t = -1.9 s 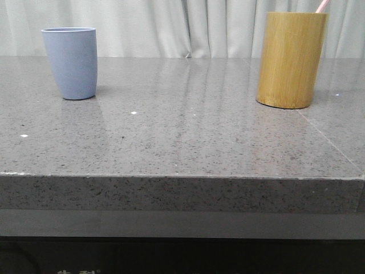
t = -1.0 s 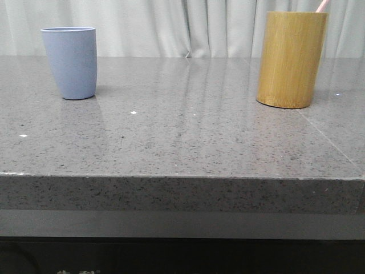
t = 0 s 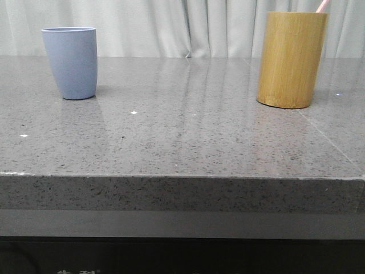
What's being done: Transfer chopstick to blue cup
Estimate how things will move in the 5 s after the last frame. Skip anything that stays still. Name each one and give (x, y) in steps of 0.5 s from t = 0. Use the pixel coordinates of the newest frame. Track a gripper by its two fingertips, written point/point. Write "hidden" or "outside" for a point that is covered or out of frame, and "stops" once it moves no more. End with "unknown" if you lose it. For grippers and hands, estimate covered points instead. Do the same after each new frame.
blue cup: (72, 63) (72, 63) (72, 63) (72, 63) (72, 63) (73, 62) (117, 34) (164, 50) (174, 65) stops
black gripper: outside outside outside outside outside (46, 35)/(64, 34) outside (138, 21)/(154, 17) (147, 38)/(170, 35) (144, 38)/(176, 35) outside

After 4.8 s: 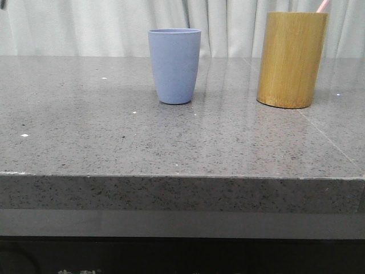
pink chopstick: (305, 35) (305, 35) (305, 35) (305, 35) (305, 31) hidden (184, 1) (178, 19) (182, 26) (183, 30) (183, 30)

